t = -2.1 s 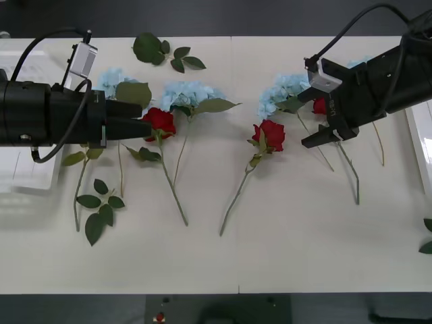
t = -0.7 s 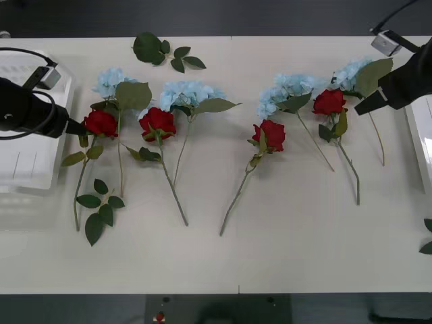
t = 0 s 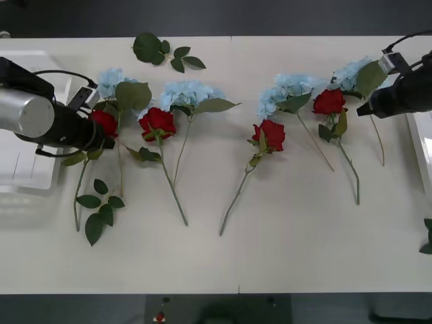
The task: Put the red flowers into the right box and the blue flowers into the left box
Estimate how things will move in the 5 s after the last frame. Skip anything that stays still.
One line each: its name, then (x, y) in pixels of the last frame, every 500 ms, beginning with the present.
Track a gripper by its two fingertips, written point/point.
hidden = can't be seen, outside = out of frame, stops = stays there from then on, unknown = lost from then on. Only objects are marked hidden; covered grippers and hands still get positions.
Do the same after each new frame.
red rose: (90, 159) (90, 159) (90, 159) (90, 159) (92, 161) (86, 157) (128, 136) (182, 110) (230, 90) (255, 96) (272, 92)
blue hydrangea: (366, 99) (366, 99) (366, 99) (366, 99) (365, 99) (374, 87) (380, 98) (387, 114) (389, 129) (374, 139) (366, 145)
robot's left gripper: (111, 143)/(81, 133) (114, 154)/(84, 146) (115, 147)/(84, 139) (114, 144)/(90, 139) (106, 144)/(105, 144) (101, 138)/(101, 138) (121, 119)/(121, 119) (185, 98)/(185, 98) (240, 60)/(239, 60) (275, 74)/(274, 74) (277, 66)/(277, 66)
robot's right gripper: (362, 111)/(393, 103) (353, 109)/(385, 102) (359, 117)/(393, 111) (358, 119)/(373, 116) (364, 118)/(364, 118) (369, 113)/(369, 113) (370, 86)/(370, 86) (378, 110)/(378, 110) (387, 147)/(387, 147) (374, 159)/(381, 157) (370, 161)/(388, 150)

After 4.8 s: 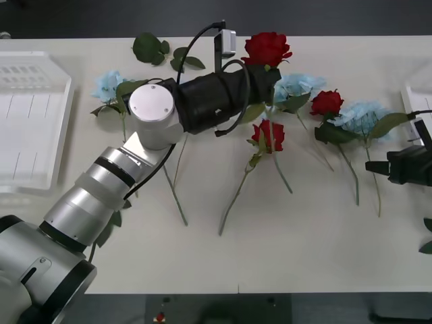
red rose: (270, 99) (275, 82) (278, 69) (278, 69) (277, 70) (277, 69) (279, 65) (314, 65) hidden hidden hidden
robot's left gripper: (280, 72)/(279, 72) (282, 46)/(281, 47) (285, 40)/(285, 40) (286, 38)/(285, 38) (288, 36)/(288, 37) (289, 36)/(288, 36) (291, 33)/(278, 41) (224, 129)/(209, 127) (118, 144)/(102, 134) (111, 125)/(81, 121) (137, 131)/(105, 129)
robot's right gripper: (368, 165)/(387, 157) (386, 143)/(395, 132) (364, 123)/(364, 112) (311, 137)/(311, 126) (275, 128)/(278, 116) (258, 130)/(260, 125) (260, 125)/(260, 124) (299, 122)/(299, 122) (426, 115)/(426, 115) outside outside

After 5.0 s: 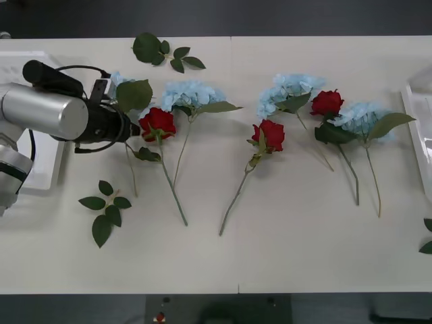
blue hydrangea: (366, 145) (366, 145) (366, 145) (366, 145) (366, 145) (367, 145) (368, 145) (382, 110) (365, 74) (300, 50) (246, 40)
blue hydrangea: (124, 119) (124, 119) (126, 118) (78, 98) (30, 78) (5, 77) (13, 103) (14, 108) (13, 108) hidden hidden
robot's left gripper: (137, 131)/(105, 129) (138, 132)/(117, 132) (128, 130)/(128, 130) (44, 78)/(44, 78) outside outside outside (49, 81)/(10, 77) (138, 122)/(105, 127) (153, 124)/(123, 121) (170, 123)/(154, 114)
robot's right gripper: outside outside (420, 143)/outside (382, 138)/(416, 135) (357, 152)/(388, 148) (359, 160)/(390, 155) (364, 158)/(372, 157) (377, 146)/(377, 146) (382, 91)/(382, 91) (306, 67)/(306, 67) (238, 48)/(238, 47)

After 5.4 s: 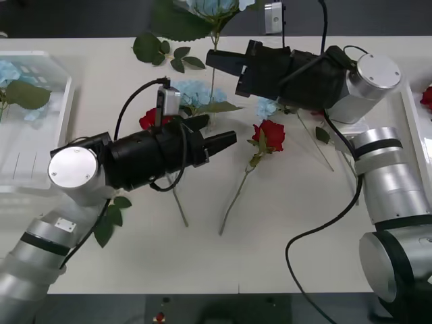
blue hydrangea: (211, 39) (211, 42) (211, 40) (175, 38) (72, 46) hidden hidden (9, 105) stops
red rose: (335, 138) (335, 138) (335, 138) (335, 138) (335, 138) (335, 138) (335, 138) (335, 138) (335, 138) (337, 140) (352, 127)
robot's left gripper: (233, 135)/(210, 119) (243, 116)/(227, 108) (232, 108)/(232, 108) (199, 98)/(198, 98) (83, 105)/(83, 105) outside outside outside outside (89, 146)/(57, 135) (153, 139)/(118, 143)
robot's right gripper: (207, 54)/(207, 53) (206, 60)/(206, 59) (206, 58)/(206, 58) (214, 59)/(221, 51) (249, 82)/(257, 65) (316, 121)/(329, 111) (340, 135)/(365, 128) (324, 127)/(351, 123) (321, 139)/(348, 134) (330, 135)/(337, 133) (332, 134)/(332, 134)

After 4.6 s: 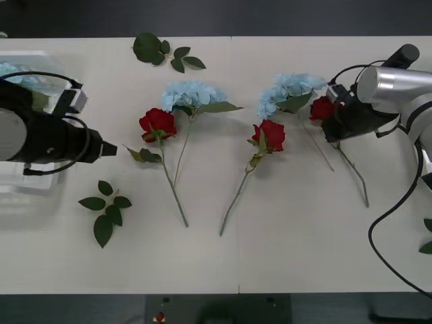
red rose: (337, 141) (355, 123) (366, 113) hidden hidden hidden hidden hidden hidden hidden hidden
red rose: (160, 155) (160, 155) (158, 157) (151, 150) (127, 118) (145, 98) (227, 93) (277, 93) (292, 93) (290, 93) (288, 92)
robot's left gripper: (109, 150)/(75, 145) (159, 138)/(123, 139) (165, 142)/(137, 143) (155, 146)/(155, 146) (133, 108)/(133, 108) (150, 73)/(150, 73) (236, 69)/(236, 69) (299, 68)/(299, 68) (297, 67)/(297, 67) stops
robot's right gripper: (330, 136)/(335, 134) (332, 133)/(333, 133) (421, 86)/(422, 86) outside outside outside (426, 100)/outside (372, 102)/(383, 95) (363, 128)/(358, 119) (311, 152)/(307, 142) (284, 138)/(284, 133)

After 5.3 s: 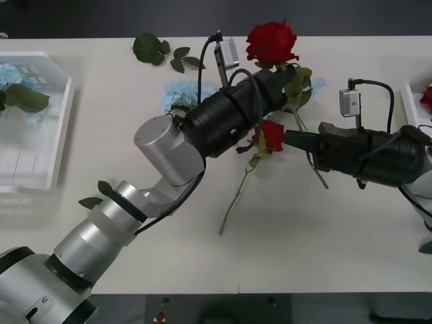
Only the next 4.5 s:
blue hydrangea: (192, 120) (192, 120) (192, 120) (192, 120) (190, 118) (184, 114) (178, 110) (116, 65) (25, 12) hidden
robot's left gripper: (294, 67)/(294, 67) (251, 95)/(238, 95) (162, 146)/(154, 141) (152, 132)/(128, 129) (200, 130)/(168, 126) (201, 131)/(176, 130) (187, 128)/(186, 128) (126, 76)/(126, 76) outside outside
robot's right gripper: (284, 135)/(284, 135) (293, 135)/(294, 135) (380, 119)/(380, 119) outside outside outside outside (378, 117)/(397, 88) (325, 119)/(343, 95) (305, 128)/(323, 106)

